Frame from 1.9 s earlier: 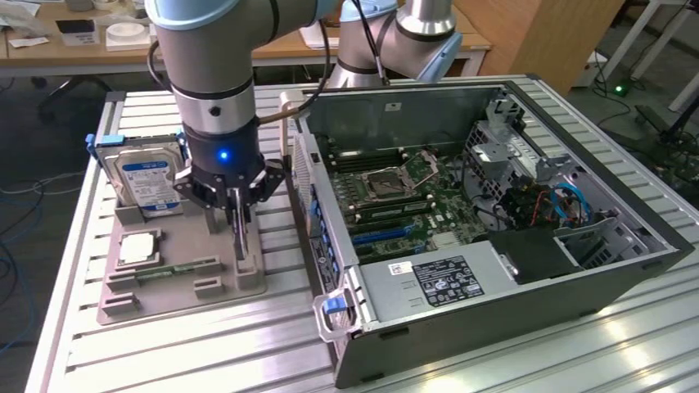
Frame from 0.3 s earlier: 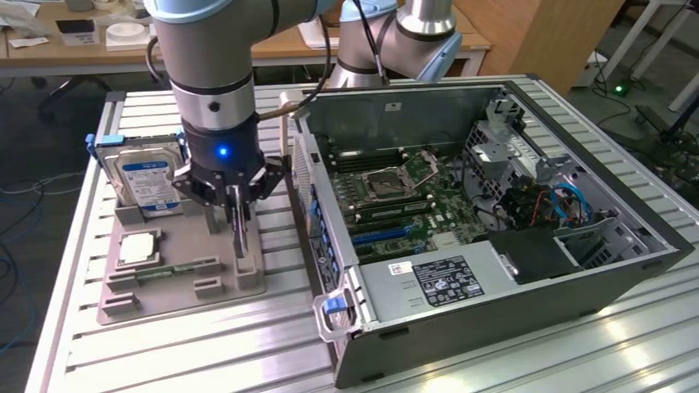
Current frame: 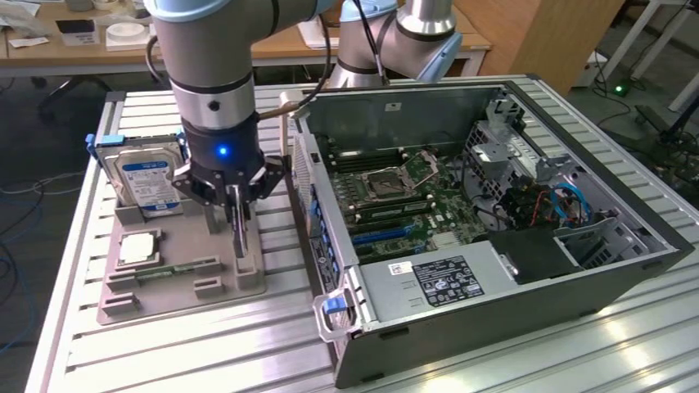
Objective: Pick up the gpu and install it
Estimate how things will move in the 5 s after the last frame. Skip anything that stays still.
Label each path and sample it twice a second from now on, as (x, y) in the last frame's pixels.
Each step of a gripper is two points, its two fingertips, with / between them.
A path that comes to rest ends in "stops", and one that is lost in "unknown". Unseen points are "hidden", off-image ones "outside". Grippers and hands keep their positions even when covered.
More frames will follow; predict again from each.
graphics card: (238, 216) (238, 215) (238, 214) (238, 214) (238, 213) (237, 212) (237, 210) (237, 208) (236, 205) stops

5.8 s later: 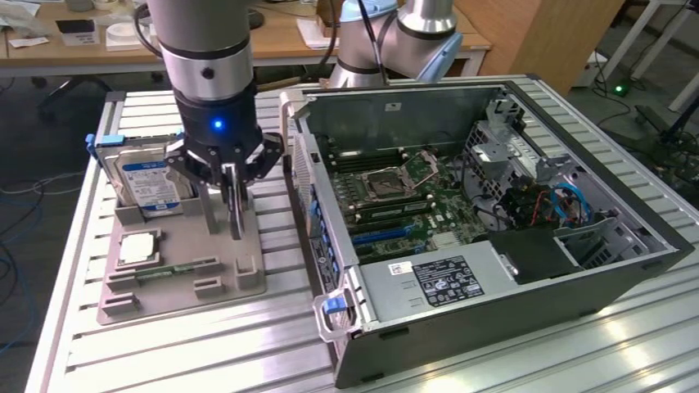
graphics card: (235, 195) (234, 192) (233, 187) (232, 183) (232, 179) (231, 176) (231, 173) (230, 170) (230, 168) (229, 165) (229, 162)
gripper: (242, 197)/(228, 198) (242, 193)/(227, 194) (241, 187)/(227, 189) (240, 183)/(226, 184) (240, 179)/(225, 181) (239, 176)/(225, 177) (239, 173)/(224, 174) (238, 171)/(224, 172) (238, 168)/(223, 170) (238, 166)/(223, 167) (237, 162)/(222, 163)

